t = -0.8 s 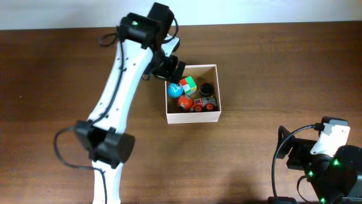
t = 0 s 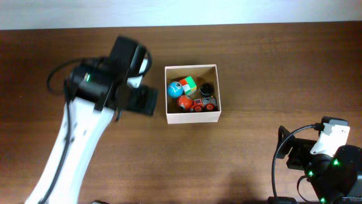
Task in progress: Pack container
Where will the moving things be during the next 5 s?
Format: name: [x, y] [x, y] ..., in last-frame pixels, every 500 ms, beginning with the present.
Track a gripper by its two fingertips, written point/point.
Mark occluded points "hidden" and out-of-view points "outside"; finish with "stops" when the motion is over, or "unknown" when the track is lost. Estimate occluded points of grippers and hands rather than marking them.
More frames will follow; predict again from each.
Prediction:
robot's left gripper: [119, 93]/[152, 100] [93, 143]/[127, 140] [95, 138]/[128, 134] [96, 138]/[128, 133] [96, 138]/[128, 133] [96, 138]/[128, 133] [96, 138]/[128, 133] [88, 132]/[119, 123] [96, 113]/[128, 117] [90, 121]/[124, 125] [97, 125]/[128, 130]

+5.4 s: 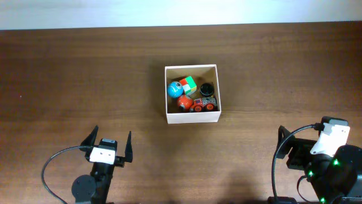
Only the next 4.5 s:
robot's right gripper: [280, 128]/[315, 132] [280, 128]/[315, 132] [280, 128]/[315, 132] [282, 125]/[318, 130] [266, 114]/[300, 112] [255, 121]/[286, 117] [251, 126]/[280, 122] stops

